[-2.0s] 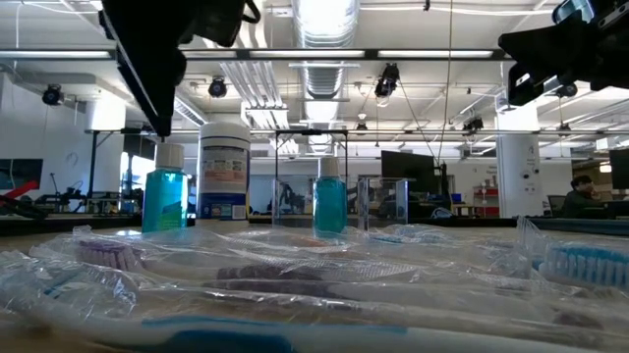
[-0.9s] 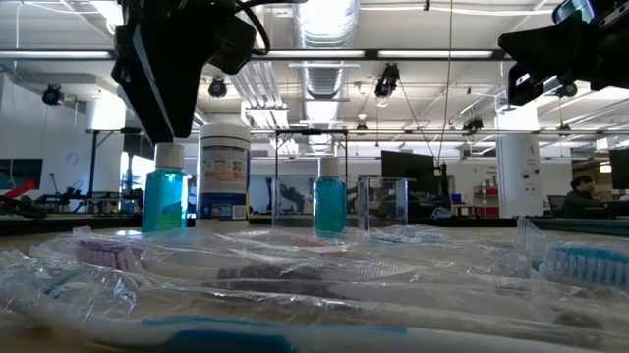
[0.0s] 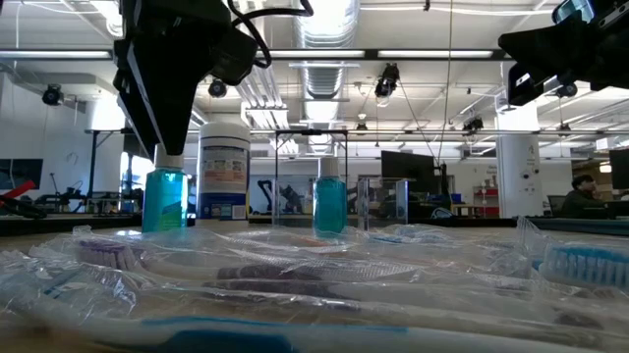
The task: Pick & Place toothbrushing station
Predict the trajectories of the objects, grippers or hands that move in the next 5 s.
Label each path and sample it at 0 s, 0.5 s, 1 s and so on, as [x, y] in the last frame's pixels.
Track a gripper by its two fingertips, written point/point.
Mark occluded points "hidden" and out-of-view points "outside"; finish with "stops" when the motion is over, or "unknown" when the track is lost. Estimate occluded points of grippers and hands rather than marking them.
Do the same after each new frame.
small blue mouthwash bottle: [165, 191] [165, 191] [166, 191] [171, 187] [204, 158] [306, 86] [334, 127] [335, 148] [333, 153] hidden hidden
robot's left gripper: [164, 161]/[175, 148] [165, 162]/[174, 152] [165, 161]/[172, 152] [172, 159]/[175, 154] [204, 112]/[205, 105] [294, 63]/[295, 57] [323, 116]/[323, 115] [320, 126]/[320, 126] [316, 143]/[316, 143] [320, 166]/[320, 166] [321, 173]/[321, 173]

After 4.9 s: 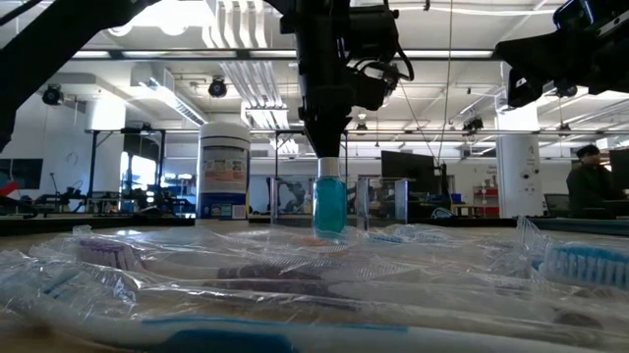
robot's left gripper: [321, 172]/[321, 172] [320, 173]/[322, 173] [320, 170]/[321, 170] [301, 126]/[304, 123] [292, 19]/[292, 18] [223, 67]/[223, 67] [196, 66]/[196, 66] [177, 72]/[177, 72] [158, 60]/[158, 60] [157, 76]/[157, 75] [152, 64]/[152, 63]
robot's right gripper: [496, 49]/[496, 49] [496, 49]/[496, 49] [496, 49]/[496, 49] [496, 48]/[496, 48] [496, 48]/[496, 48] [495, 55]/[495, 55] [490, 61]/[490, 61] [495, 29]/[495, 29] [495, 31]/[495, 31] [492, 46]/[492, 46] [490, 48]/[490, 48]

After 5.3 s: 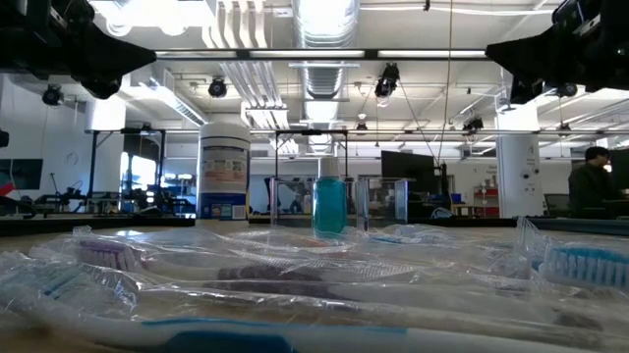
robot's left gripper: [152, 62]/[152, 62] [153, 62]/[152, 61] [153, 66]/[152, 65] [150, 78]/[150, 78] [150, 81]/[150, 80] [149, 85]/[149, 84] stops
robot's right gripper: [485, 50]/[485, 50] [453, 54]/[453, 54] [394, 78]/[394, 78] [342, 83]/[341, 90] [326, 110]/[322, 121] [326, 128]/[325, 138] [319, 144]/[321, 152] [325, 143]/[328, 152] [325, 168]/[328, 174] [323, 167]/[326, 172] [322, 168]/[323, 170]

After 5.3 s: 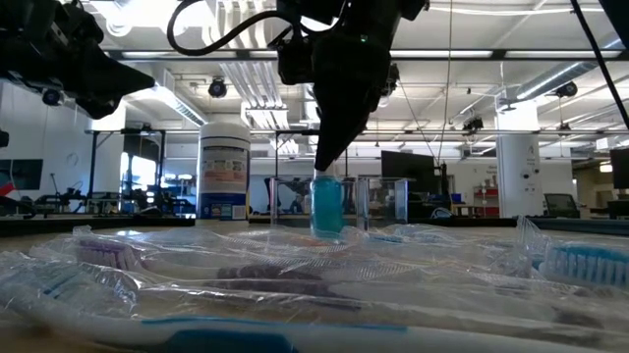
small blue mouthwash bottle: [326, 200] [360, 136] [394, 73] [418, 56] [436, 71] [454, 85] [454, 93] [425, 90] [372, 104] [354, 137] [352, 155]
robot's left gripper: [148, 88]/[148, 87] [148, 89]/[148, 88] [148, 88]/[148, 87] [149, 86]/[149, 85] [150, 87]/[149, 86] [149, 90]/[149, 89] [149, 94]/[149, 94] [150, 97]/[150, 96] [151, 101]/[150, 100] stops
robot's right gripper: [320, 168]/[321, 170] [323, 107]/[322, 112] [391, 19]/[386, 30] [460, 27]/[452, 38] [478, 43]/[472, 52] [485, 69]/[479, 77] [475, 71]/[471, 79] [431, 64]/[432, 70] [367, 78]/[369, 84] [350, 110]/[353, 114] [347, 129]/[350, 133]

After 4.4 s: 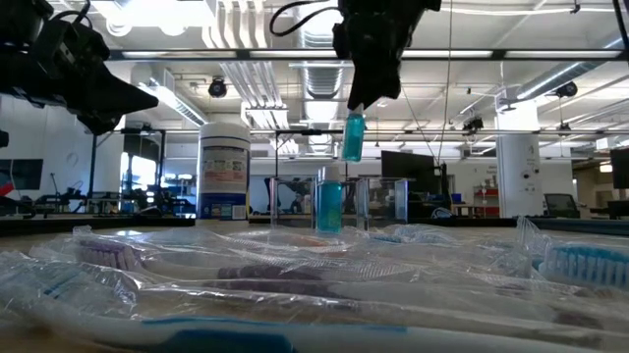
small blue mouthwash bottle: [354, 133] [353, 152] [348, 166] [346, 179] [345, 189] [344, 199] stops
robot's left gripper: [150, 107]/[150, 106] [150, 107]/[150, 106] [151, 106]/[150, 105] [151, 106]/[150, 105] [151, 106]/[150, 106] [150, 107]/[150, 106] [150, 112]/[150, 111] [165, 128]/[165, 128] [206, 142]/[206, 142] [258, 154]/[258, 154] [283, 188]/[283, 187]
robot's right gripper: [350, 108]/[352, 112] [349, 125]/[351, 129] [345, 144]/[348, 147] [339, 152]/[343, 154] [335, 178]/[339, 179] [337, 163]/[343, 166] [338, 126]/[340, 130] [362, 120]/[363, 122] [387, 153]/[387, 153] [381, 172]/[381, 172] [383, 188]/[383, 188]

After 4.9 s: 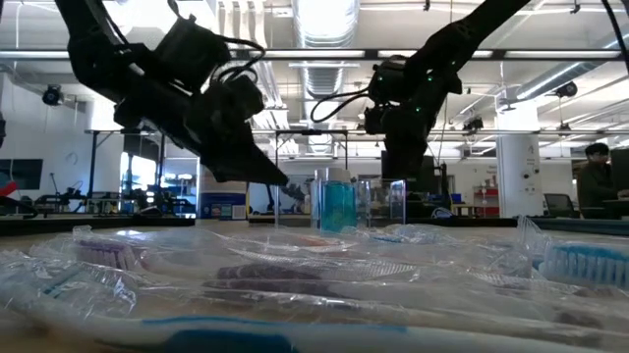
robot's left gripper: [283, 180]/[283, 180] [281, 191]/[281, 191] [280, 193]/[280, 193] [279, 193]/[279, 193] [277, 195]/[277, 195] [258, 121]/[258, 121] [199, 93]/[199, 93] [185, 112]/[185, 112] stops
robot's right gripper: [382, 187]/[382, 187] [384, 189]/[384, 189] [381, 188]/[381, 188] [382, 188]/[382, 188] [385, 187]/[385, 188] [389, 136]/[389, 136] [426, 64]/[426, 64] [464, 36]/[464, 36] [537, 7]/[537, 7] outside outside

